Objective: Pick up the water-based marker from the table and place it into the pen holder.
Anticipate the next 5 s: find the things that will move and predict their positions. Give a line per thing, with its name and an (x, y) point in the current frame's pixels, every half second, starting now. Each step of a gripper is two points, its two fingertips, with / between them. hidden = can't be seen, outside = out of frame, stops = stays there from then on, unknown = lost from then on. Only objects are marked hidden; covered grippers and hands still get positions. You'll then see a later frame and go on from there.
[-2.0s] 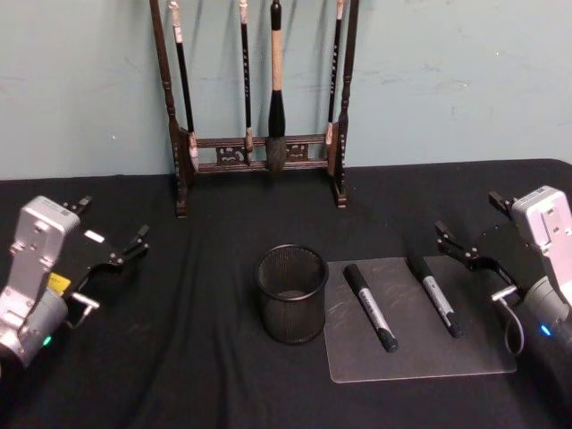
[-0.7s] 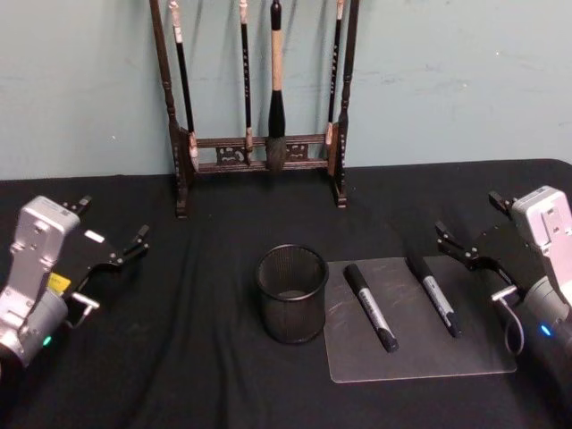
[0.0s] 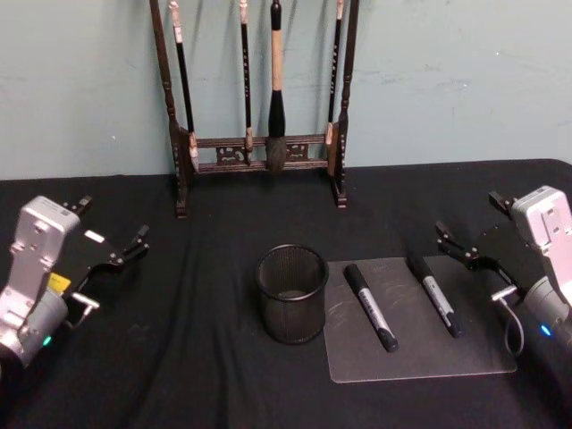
robot's right gripper: (442, 226)/(493, 198) (437, 231)/(488, 203) (426, 252)/(474, 229) (416, 279)/(461, 259) (413, 287)/(457, 266) (410, 292)/(454, 270) (411, 293)/(454, 272) (410, 295)/(454, 274) (414, 293)/(449, 276) (425, 288)/(440, 281) (428, 287)/(437, 282)

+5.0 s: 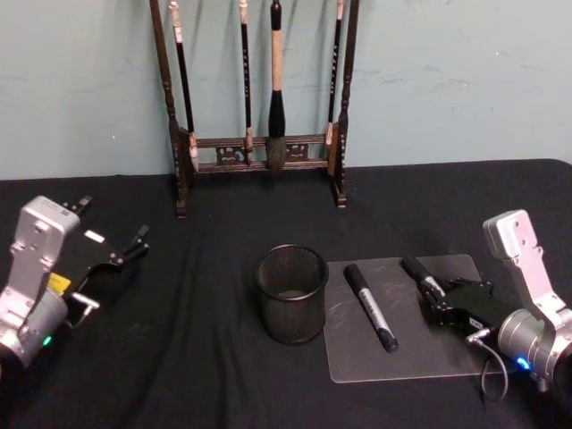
black marker with white label: (436, 292) (431, 275) (428, 267) (412, 257) (397, 247) (385, 240) (374, 227) (340, 218) (307, 215) (290, 215) (272, 215)
robot's right gripper: (428, 287)/(437, 282) (423, 275)/(432, 271) (421, 264)/(430, 260) (407, 259)/(416, 253) (371, 242)/(380, 235) (369, 239)/(378, 233) (367, 224)/(376, 218) (331, 218)/(340, 211) (296, 214)/(304, 208) (273, 216)/(281, 209) (257, 215)/(265, 208)

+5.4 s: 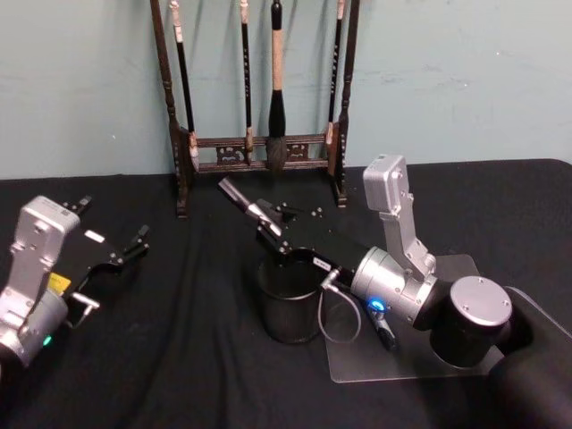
black marker with white label: (258, 214) (267, 241) (275, 267) (279, 278) stops
robot's right gripper: (251, 215)/(259, 207) (249, 215)/(260, 206) (239, 223)/(268, 197) (236, 228)/(273, 194) (247, 229)/(285, 196) (270, 223)/(311, 191) (310, 219)/(356, 191) (339, 224)/(389, 202) (351, 240)/(400, 222) (349, 264)/(396, 247) (346, 279)/(392, 261)

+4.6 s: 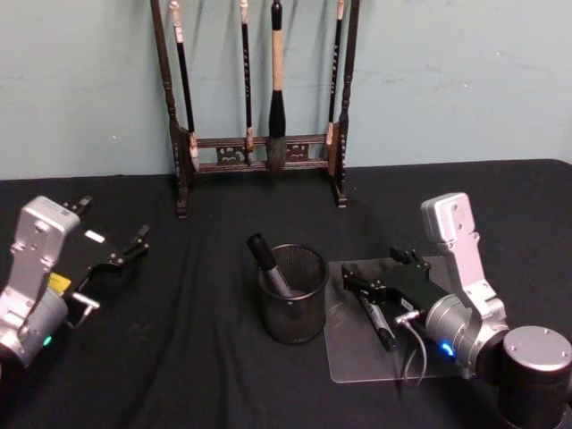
black marker with white label: (371, 307) (371, 307) (371, 307) (371, 307) (371, 307) (371, 307) (372, 306) (371, 303) (368, 281) (362, 265) (359, 240)
robot's right gripper: (347, 270)/(394, 252) (345, 281)/(391, 263) (339, 290)/(383, 269) (336, 295)/(380, 272) (336, 298)/(379, 276) (338, 297)/(377, 277) (349, 291)/(366, 282) (353, 289)/(364, 284) (351, 268)/(363, 263) (346, 253)/(358, 246) (344, 228)/(355, 221)

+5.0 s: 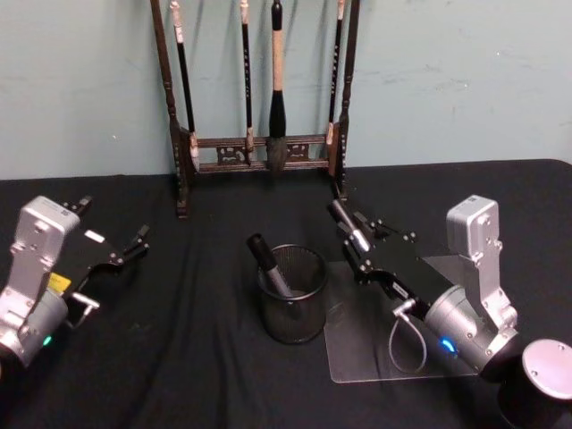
black marker with white label: (359, 240) (341, 223) (314, 216) (293, 214) (278, 210) (271, 207) (272, 207) (277, 228) (283, 254) (289, 274) (288, 274)
robot's right gripper: (344, 228)/(355, 221) (323, 210)/(335, 202) (296, 205)/(307, 197) (275, 203)/(287, 194) (260, 199)/(271, 190) (251, 196)/(262, 188) (252, 196)/(263, 187) (245, 200)/(268, 182) (238, 213)/(279, 180) (249, 220)/(292, 186) (274, 214)/(319, 184)

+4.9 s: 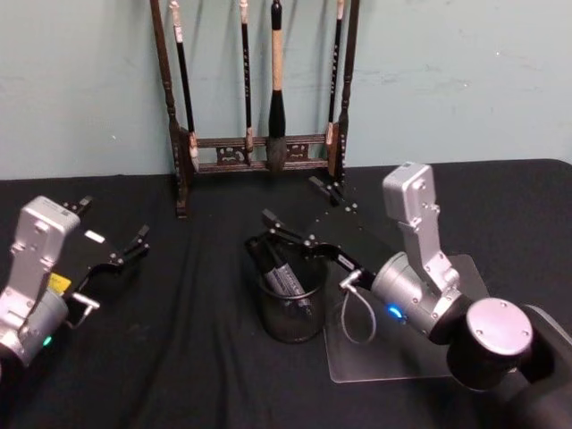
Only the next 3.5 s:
robot's right gripper: (267, 215)/(312, 183) (301, 206)/(349, 181) (333, 202)/(384, 182) (350, 216)/(400, 198) (353, 230)/(403, 213) stops

